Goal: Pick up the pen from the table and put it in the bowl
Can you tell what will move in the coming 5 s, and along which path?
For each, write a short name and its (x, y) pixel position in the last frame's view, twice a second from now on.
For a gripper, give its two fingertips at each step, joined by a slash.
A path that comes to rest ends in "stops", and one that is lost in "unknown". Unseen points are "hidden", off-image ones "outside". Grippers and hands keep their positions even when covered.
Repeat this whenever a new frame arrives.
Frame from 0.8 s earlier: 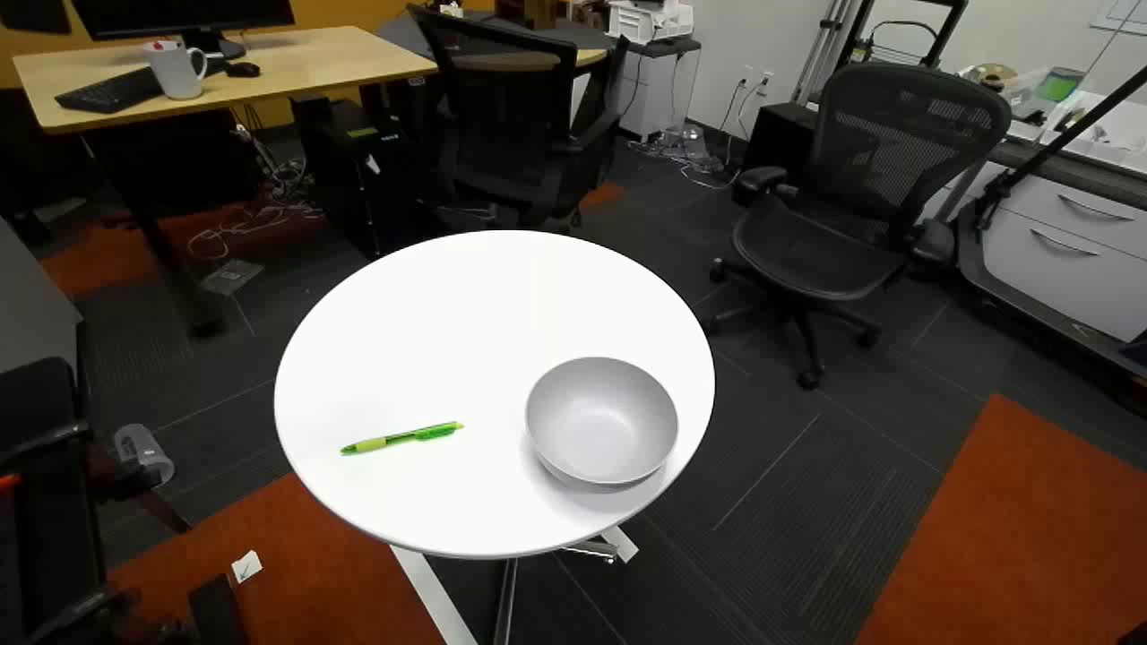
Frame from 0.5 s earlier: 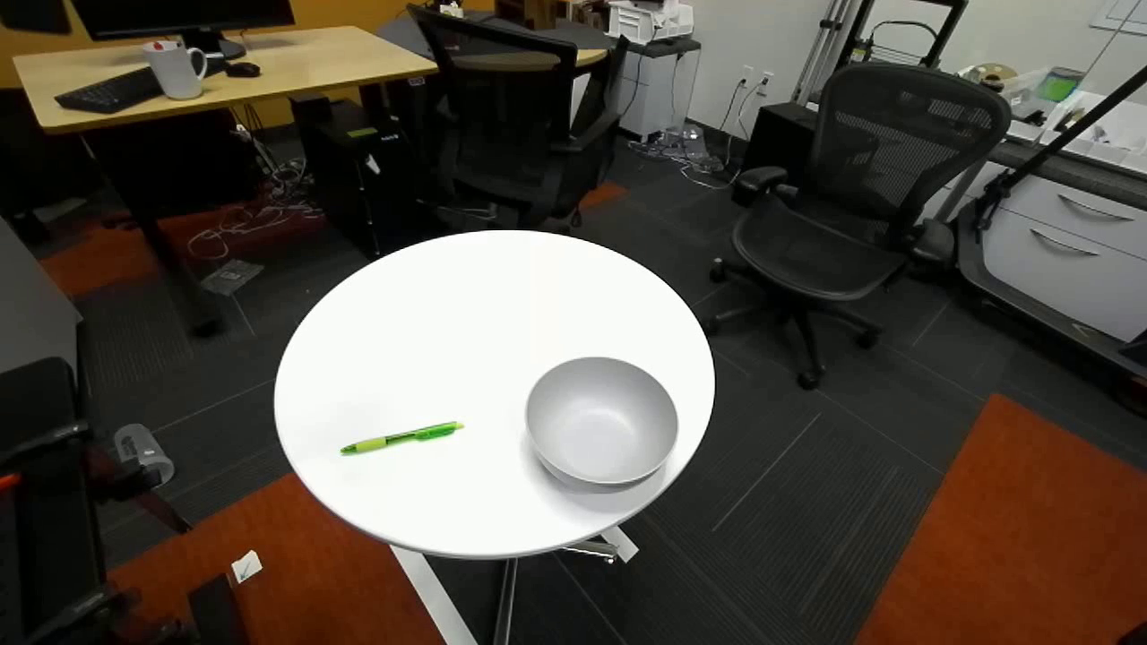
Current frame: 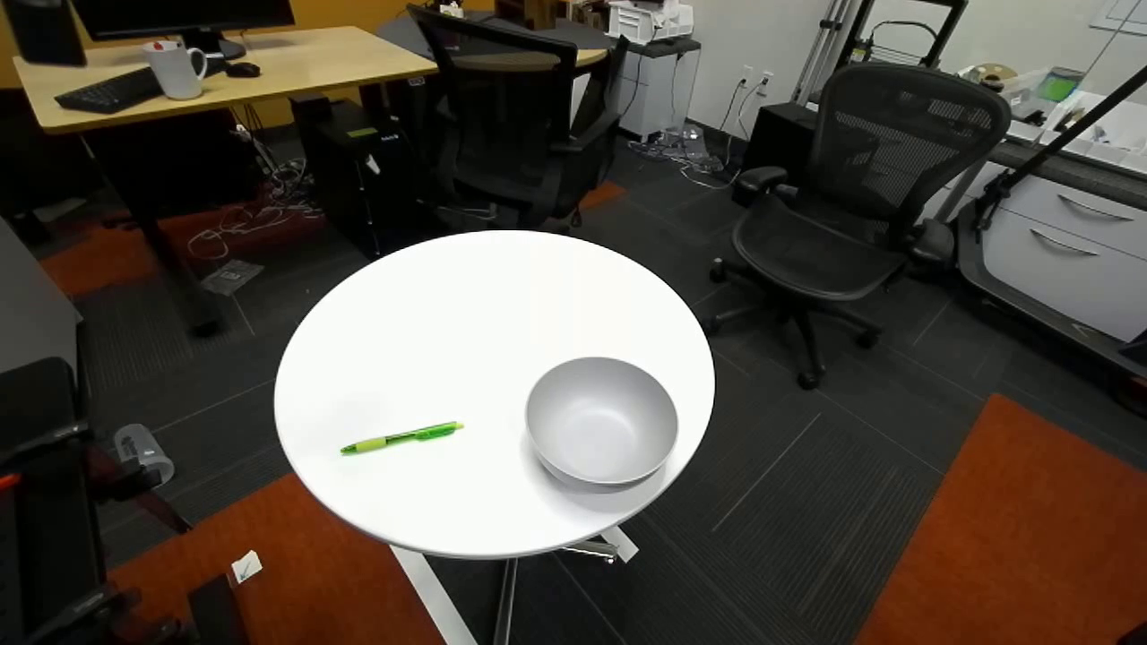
green pen: (403, 437) (403, 437) (403, 437) (403, 437) (403, 437) (403, 437) (403, 437) (403, 437) (417, 414) (431, 388) (476, 357)
gripper: (73, 62)/(66, 46) (140, 191)/(153, 155) (197, 281)/(222, 230) (273, 352)/(292, 289) (321, 408)/(335, 344) (352, 441)/(362, 379) (368, 452)/(380, 393) (381, 461)/(392, 412) (397, 436)/(400, 421) (417, 403)/(418, 396) (465, 361)/(465, 355)

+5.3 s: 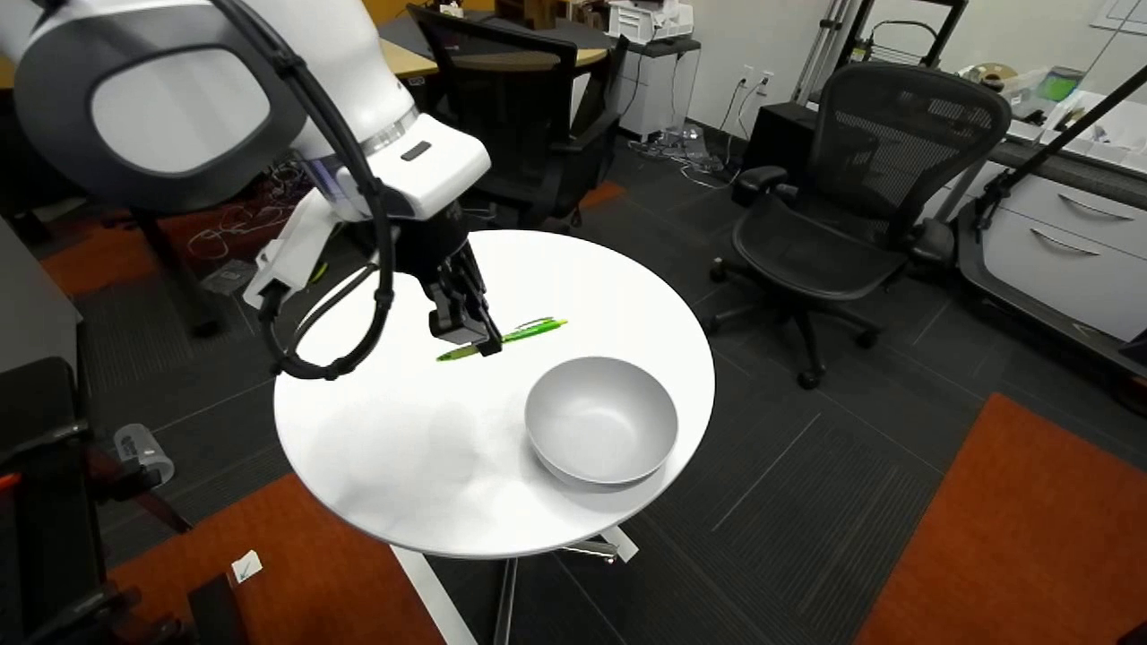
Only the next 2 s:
green pen: (504, 339) (560, 326) (593, 344) (608, 389) (608, 426)
gripper: (494, 348)/(493, 341) (551, 332)/(550, 325) (583, 354)/(582, 346) (600, 393)/(599, 385) (606, 413)/(599, 370)

